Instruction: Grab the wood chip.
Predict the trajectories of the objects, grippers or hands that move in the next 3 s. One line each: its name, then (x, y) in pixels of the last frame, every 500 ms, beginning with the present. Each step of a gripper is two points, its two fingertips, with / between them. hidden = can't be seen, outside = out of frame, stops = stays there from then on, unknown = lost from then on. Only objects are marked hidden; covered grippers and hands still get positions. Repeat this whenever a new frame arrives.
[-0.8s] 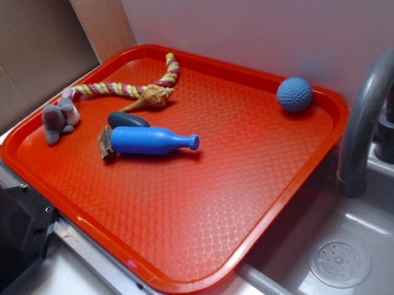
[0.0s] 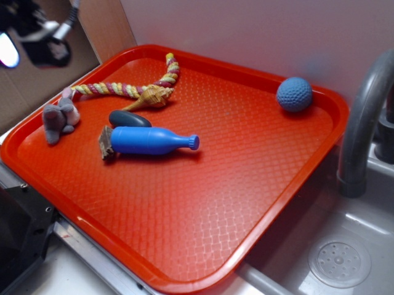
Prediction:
brown wood chip: (106, 143) (107, 143) (108, 144) (108, 144) (107, 146) (97, 128) (72, 75)
blue plastic bottle: (150, 141) (153, 149) (157, 158) (160, 165) (161, 165) (147, 159) (127, 151)
robot's right gripper: (14, 56)/(56, 55) (55, 116)/(98, 104) (78, 132)/(120, 121) (102, 153)/(143, 141) (108, 156)/(134, 150) (104, 152)/(127, 149) (91, 74)/(105, 77)

